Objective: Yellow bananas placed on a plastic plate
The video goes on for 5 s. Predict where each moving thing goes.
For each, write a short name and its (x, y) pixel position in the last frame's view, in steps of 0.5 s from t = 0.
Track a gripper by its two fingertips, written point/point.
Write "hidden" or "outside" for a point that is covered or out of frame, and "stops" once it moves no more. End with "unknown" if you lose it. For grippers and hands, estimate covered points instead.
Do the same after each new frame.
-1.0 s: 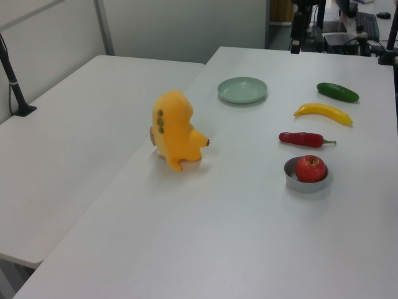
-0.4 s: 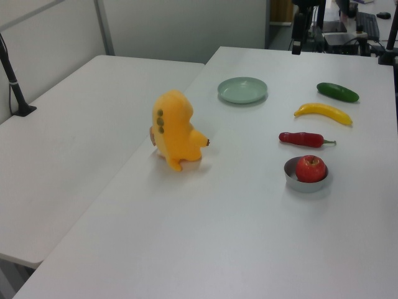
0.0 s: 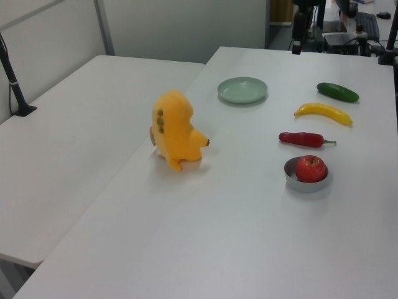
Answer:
gripper: (302, 44)/(296, 54) (308, 49)/(301, 60) (306, 60)/(299, 72) (308, 71)/(300, 82) (320, 82)/(313, 94) (324, 93)/(318, 106) (327, 98)/(321, 111) (327, 103)/(323, 112) (326, 105)/(323, 114) stops

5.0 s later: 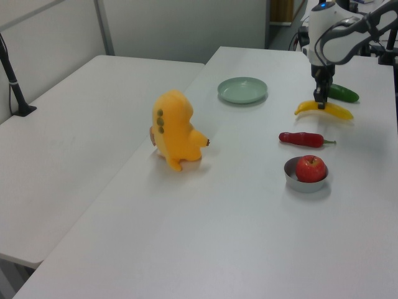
yellow banana: (324, 108) (304, 85) (277, 65) (253, 61) (243, 72) (244, 85) stops
gripper: (324, 105)/(322, 109) (306, 84)/(304, 87) (278, 64)/(275, 66) (256, 60)/(252, 61) (247, 72)/(243, 73) (253, 69)/(241, 73) (255, 61)/(240, 65) (267, 37)/(252, 39) (297, 26)/(284, 28) (316, 23)/(306, 27) (302, 29)/(294, 35)

